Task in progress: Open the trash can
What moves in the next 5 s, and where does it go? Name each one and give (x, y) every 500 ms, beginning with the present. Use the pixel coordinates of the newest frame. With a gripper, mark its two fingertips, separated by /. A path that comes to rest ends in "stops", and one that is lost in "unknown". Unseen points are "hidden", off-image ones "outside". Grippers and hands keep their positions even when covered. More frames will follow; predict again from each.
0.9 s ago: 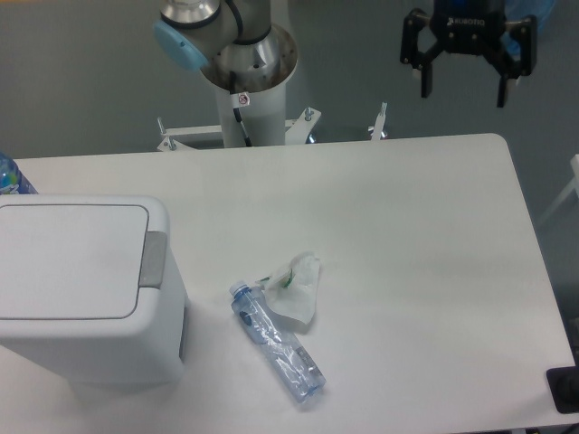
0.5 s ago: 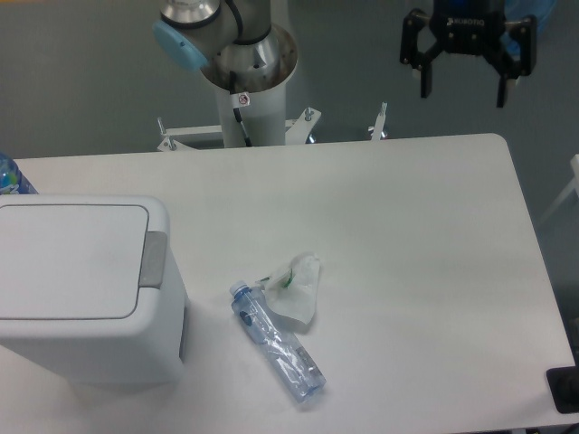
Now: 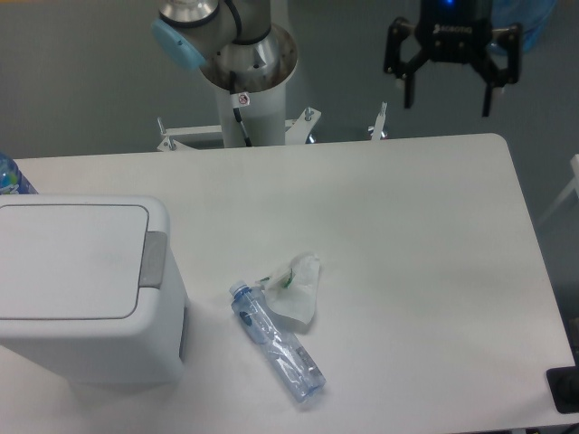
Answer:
white trash can lid: (69, 261) (69, 261) (69, 261) (69, 261) (69, 261) (69, 261) (69, 261) (69, 261) (69, 261) (55, 250) (30, 230)
gripper: (491, 109)/(418, 102) (443, 153)/(366, 156) (359, 201)/(284, 199) (300, 236)/(225, 235) (261, 257)/(187, 254) (248, 261)/(176, 258) (233, 265)/(162, 261) stops

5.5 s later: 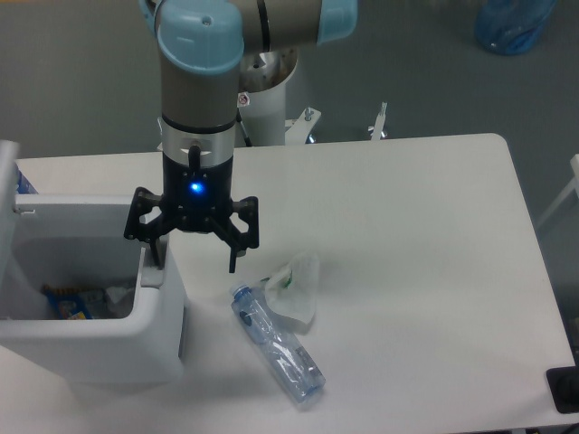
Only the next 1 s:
white trash can lid: (5, 210) (4, 237) (4, 249)
gripper: (230, 269)/(160, 264) (232, 265)/(159, 260) (307, 254)/(234, 258)

